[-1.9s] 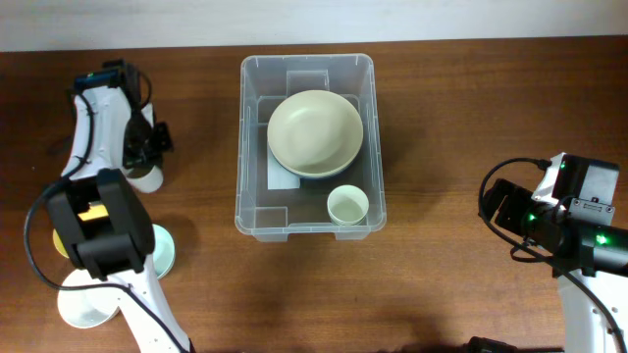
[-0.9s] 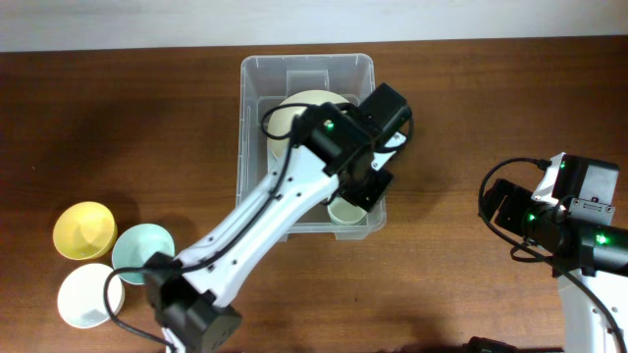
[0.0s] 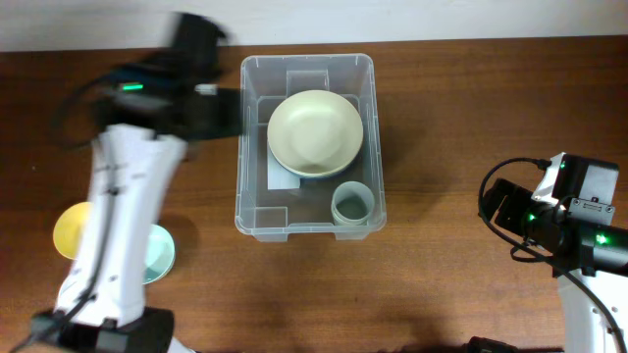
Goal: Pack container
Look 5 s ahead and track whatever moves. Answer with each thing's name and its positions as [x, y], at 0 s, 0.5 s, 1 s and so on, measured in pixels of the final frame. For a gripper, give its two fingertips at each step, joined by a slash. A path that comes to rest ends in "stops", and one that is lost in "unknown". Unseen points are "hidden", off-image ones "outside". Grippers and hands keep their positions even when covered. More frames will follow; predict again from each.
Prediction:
small mint green bowl: [143, 253] [143, 253] [143, 253] [163, 236] [196, 154] [261, 170] [277, 189] [280, 199] stops
small yellow bowl: [84, 230] hidden [84, 230] [84, 230] [84, 230] [84, 230] [84, 230] [84, 230] [84, 230] [89, 225] [107, 204]
small white bowl: hidden hidden [90, 295] [90, 295] [90, 295] [90, 295] [90, 295] [90, 295] [90, 295] hidden [92, 333]
robot's left gripper: [169, 128]/[229, 119] [144, 220]/[191, 197] [162, 261]/[201, 237] [181, 241]/[181, 241] [220, 139]/[220, 139] [295, 166]/[295, 166] [303, 193]/[304, 193] [246, 160]/[283, 162] [69, 191]/[110, 162] [114, 228]/[133, 213] [130, 194]/[130, 194]

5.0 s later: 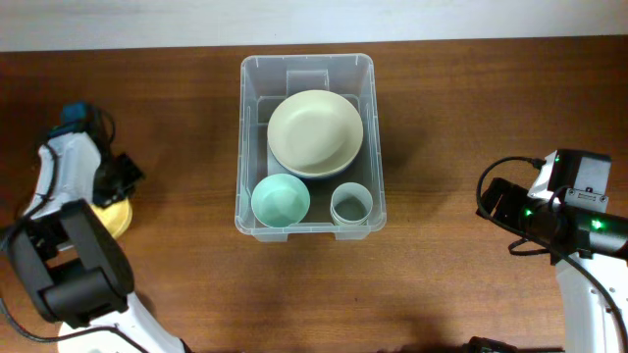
small yellow bowl: [101, 211] [198, 147] [263, 177] [281, 199] [281, 199] [281, 199] [281, 199] [281, 199] [281, 199] hidden hidden
small white bowl: [92, 333] hidden [92, 333] [92, 333] [92, 333] [92, 333] [107, 288] [140, 191] hidden [281, 198] [281, 198]
robot's left gripper: [127, 202]/[127, 202] [233, 130]/[233, 130] [300, 178]/[307, 180] [212, 173]/[255, 166] [73, 300]/[94, 242] [100, 328]/[115, 280] [119, 301]/[119, 301] [141, 182]/[141, 182] [290, 142]/[290, 142] [293, 185]/[317, 187] [241, 133]/[279, 131]

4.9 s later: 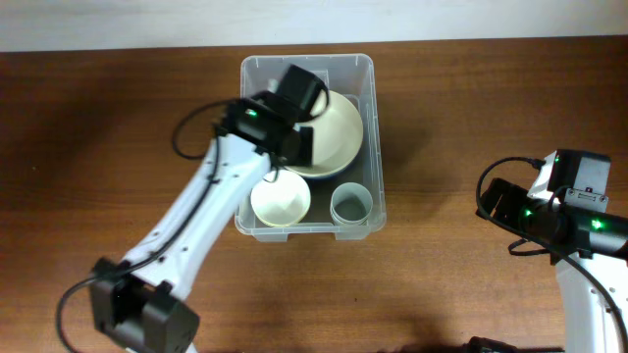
robot's left gripper: [268, 147]/[299, 148] [136, 120]/[185, 99] [111, 128]/[160, 101] [118, 152]/[170, 129] [126, 225]/[180, 205] [126, 235]/[180, 214] stops
robot's right gripper: [483, 198]/[531, 221] [459, 165]/[510, 177] [457, 137]/[509, 147] [474, 162]/[532, 172] [473, 226]/[527, 240] [473, 230]/[526, 243] [472, 232]/[525, 246] [455, 212]/[506, 215] [446, 213]/[498, 211] stops

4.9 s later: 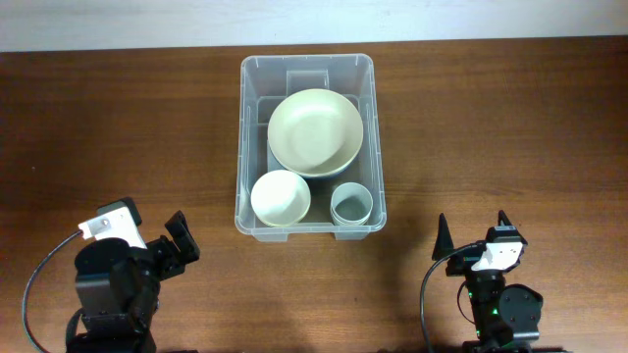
robot's left gripper: [126, 235]/[181, 215] [138, 249]/[191, 231] [149, 224]/[202, 215] [167, 228]/[219, 230] [171, 227]/[223, 230] [171, 227]/[223, 230] [171, 227]/[223, 230] [171, 227]/[223, 230] [171, 227]/[223, 230] [164, 222]/[218, 225] [164, 222]/[218, 225]

